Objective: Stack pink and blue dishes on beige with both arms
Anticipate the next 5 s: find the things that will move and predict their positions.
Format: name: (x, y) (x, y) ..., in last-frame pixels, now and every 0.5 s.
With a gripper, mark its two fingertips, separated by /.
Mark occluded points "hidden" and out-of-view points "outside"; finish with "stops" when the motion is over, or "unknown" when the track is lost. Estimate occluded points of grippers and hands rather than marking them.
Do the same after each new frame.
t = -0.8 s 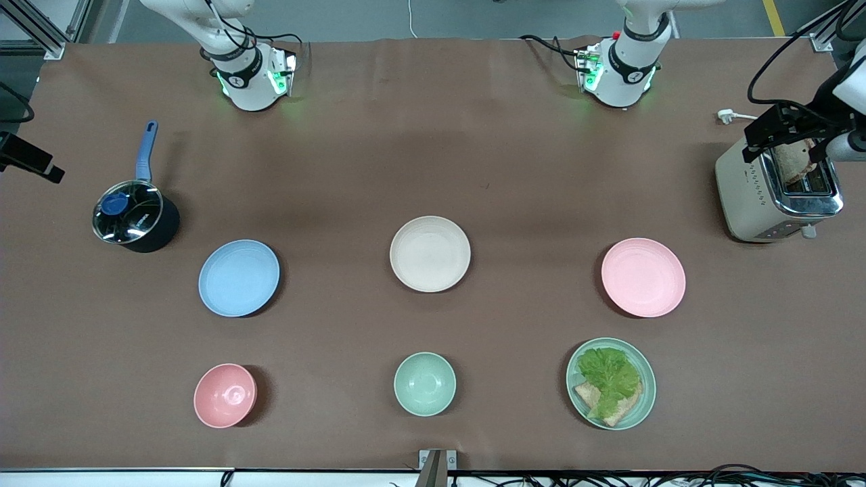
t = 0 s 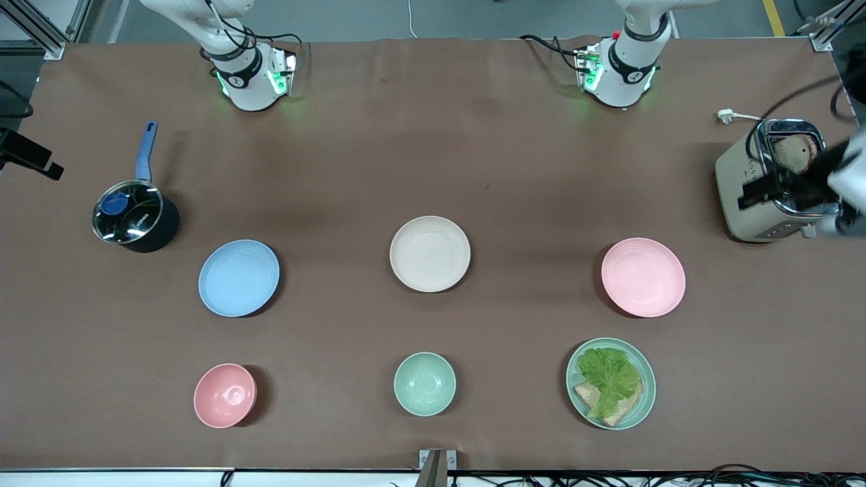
pink plate: (643, 277) (643, 277) (643, 277) (643, 277) (643, 277) (640, 274) (624, 263) (565, 251) (475, 250) (432, 255) (430, 254)
blue plate: (240, 277) (240, 277) (240, 277) (240, 277) (240, 277) (240, 277) (242, 277) (245, 276) (237, 273) (242, 275) (305, 276)
robot's left gripper: (743, 205)/(796, 206) (722, 264)/(760, 270) (687, 281)/(716, 295) (680, 285)/(698, 298) (679, 288)/(688, 295) (678, 290)/(681, 293) (673, 289)/(674, 290) (611, 268)/(612, 269) (506, 254)/(507, 254) (468, 257)/(470, 258) (468, 253)/(473, 254)
robot's right gripper: (7, 166)/(59, 175) (78, 220)/(120, 221) (144, 261)/(177, 257) (181, 274)/(207, 267) (197, 273)/(217, 268) (206, 273)/(221, 269) (212, 272)/(222, 270) (216, 274)/(218, 273) (202, 267)/(204, 267) (206, 266)/(208, 266) (271, 265)/(273, 266)

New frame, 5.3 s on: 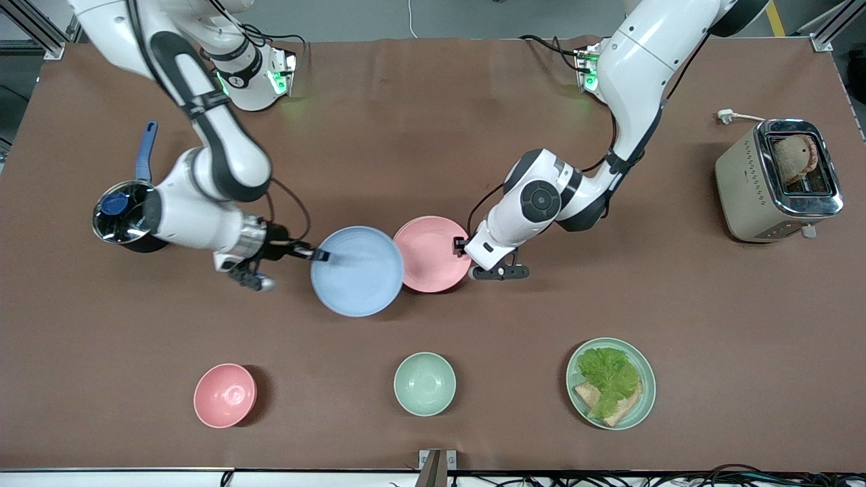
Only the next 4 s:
blue plate: (357, 271) (402, 256) (424, 253) stops
robot's left gripper: (459, 254)/(480, 254) (541, 270)/(585, 266) (662, 250)/(716, 241) (754, 156)/(821, 151) (794, 144)/(862, 139) (784, 140)/(851, 137) (738, 140)/(802, 142) stops
robot's right gripper: (325, 256)/(327, 256) (371, 239)/(373, 240) (393, 238)/(395, 238) (393, 237)/(398, 238) (380, 239)/(401, 246) (297, 262)/(328, 267) (172, 247)/(210, 257) (60, 196)/(105, 208) outside/(51, 175)

